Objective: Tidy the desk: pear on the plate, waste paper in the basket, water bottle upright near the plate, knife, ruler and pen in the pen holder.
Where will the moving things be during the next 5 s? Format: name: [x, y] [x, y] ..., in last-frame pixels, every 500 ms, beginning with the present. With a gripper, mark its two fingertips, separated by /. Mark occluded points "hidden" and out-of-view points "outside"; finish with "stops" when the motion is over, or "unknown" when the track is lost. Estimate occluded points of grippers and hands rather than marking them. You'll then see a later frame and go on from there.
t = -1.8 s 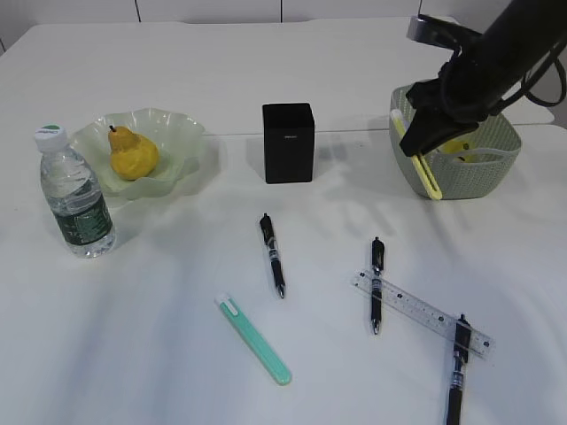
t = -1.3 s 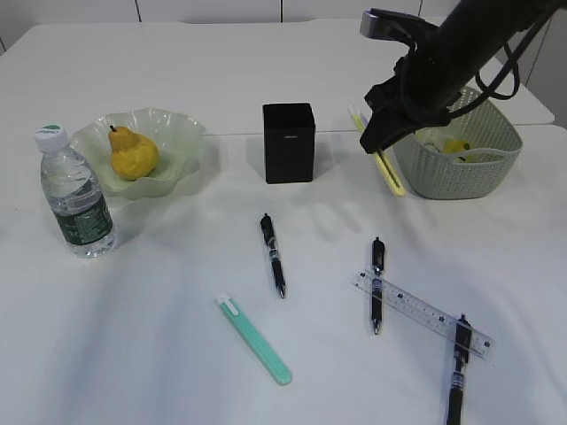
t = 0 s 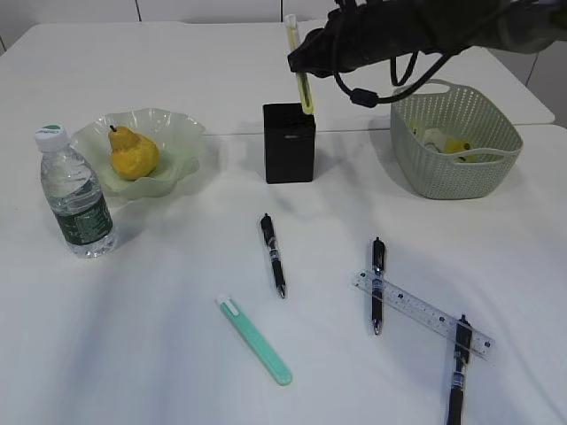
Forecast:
yellow utility knife: [299, 65] [291, 49] [288, 57] [287, 67] [286, 81] [286, 88] [284, 92] [278, 113] [273, 130] stops
robot's right gripper: [293, 62]/[300, 60] [284, 50]/[291, 47] [284, 58]/[291, 56] [281, 66]/[288, 63] [281, 80]/[288, 77] [280, 88]/[288, 86] [277, 91]/[287, 89] [270, 103]/[281, 100] [283, 90]/[294, 87] [344, 121]/[357, 118] [389, 93]/[406, 90]

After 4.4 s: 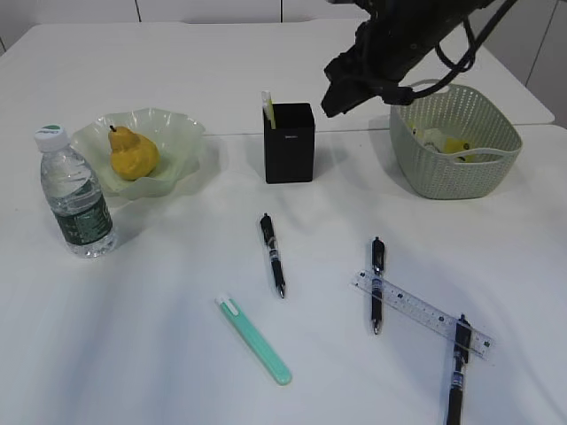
robot's right gripper: [328, 110]/[341, 107] [389, 101]/[406, 98] [383, 148]/[401, 143] [299, 217]/[316, 204] [271, 272]/[288, 259] [228, 278]/[253, 263] [228, 314]/[252, 298] [229, 338]/[253, 322] [227, 340]/[251, 325] [238, 334]/[261, 318] [241, 331]/[264, 316]

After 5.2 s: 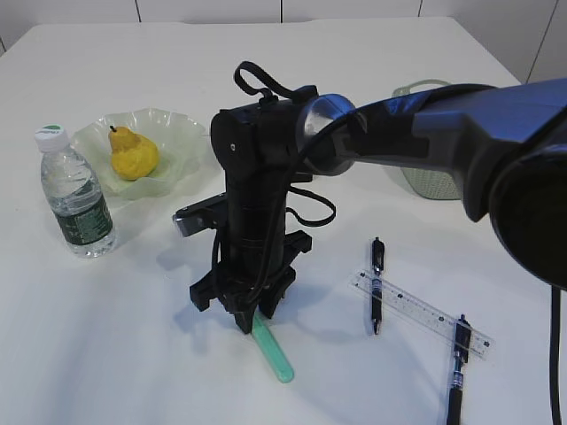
mint green utility knife: [261, 336] [261, 329] [243, 301] [231, 256] [237, 181] [251, 98] [287, 37] [310, 22] [307, 9] [305, 18] [306, 41]
robot's right gripper: [242, 331]/[264, 317] [247, 327]/[258, 320] [227, 298]/[237, 292] [217, 258]/[228, 253] [201, 165]/[213, 160] [194, 59]/[207, 54] [292, 18]/[304, 15] outside outside [304, 8]/[314, 6] [299, 29]/[308, 27]

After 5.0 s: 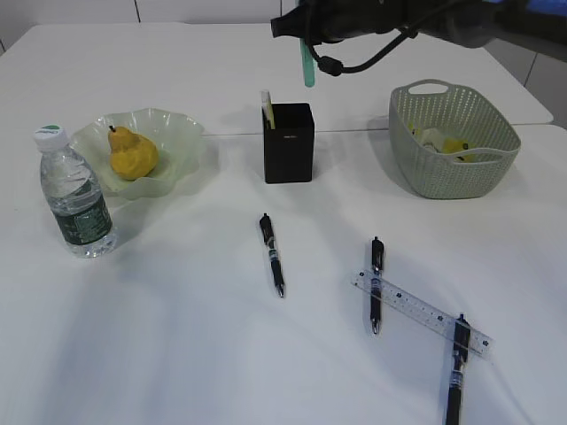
mint green utility knife: [306, 40] [306, 49] [307, 54] [307, 47] [305, 51] [303, 68] [302, 77] [302, 81] [302, 85] [300, 95] [299, 98]
robot's right gripper: [299, 27]/[308, 25] [301, 41]/[310, 39] [302, 36]/[312, 34] [304, 39]/[313, 37] [301, 40]/[311, 38] [300, 57]/[309, 56] [298, 67]/[307, 65] [298, 73]/[307, 71] [297, 73]/[306, 71] [295, 85]/[304, 83] [295, 88]/[304, 86]

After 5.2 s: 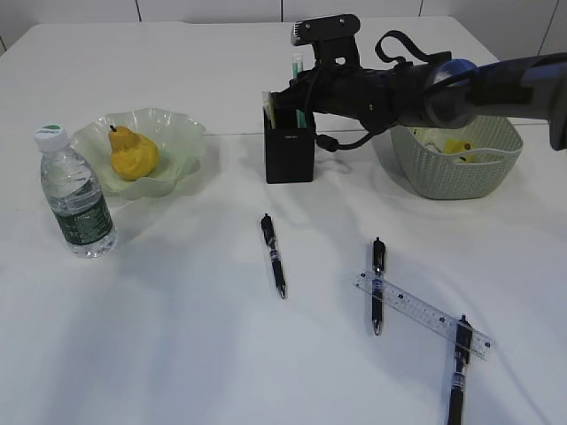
mint green utility knife: [299, 98] [293, 137] [290, 141] [287, 146] stops
robot's right gripper: [295, 88]/[304, 86] [291, 88]/[308, 85] [296, 64]/[314, 62] [313, 42]/[332, 39] [371, 37]/[392, 29] [379, 81]/[398, 71] [405, 148]/[426, 138] [437, 244]/[450, 228] [424, 245]/[446, 220] [416, 271]/[437, 246] [406, 285]/[429, 261]

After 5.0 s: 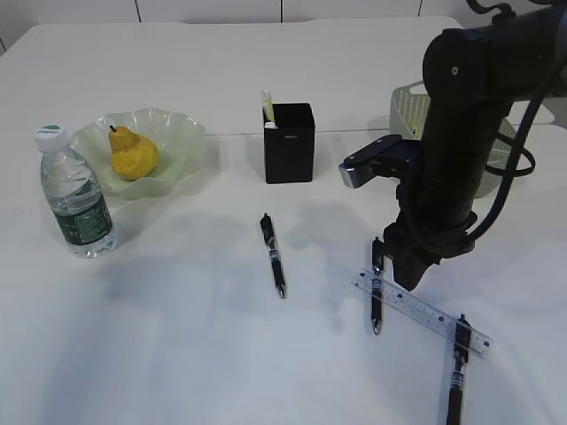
robot's right gripper: [406, 285]/[429, 261] [394, 283]/[418, 261] [394, 280]/[418, 258] [393, 295]/[417, 273] [394, 311]/[417, 289] [395, 314]/[418, 292] [396, 314]/[419, 292] [398, 318]/[422, 295] [398, 318]/[422, 296] [398, 324]/[423, 303] [402, 321]/[422, 303]

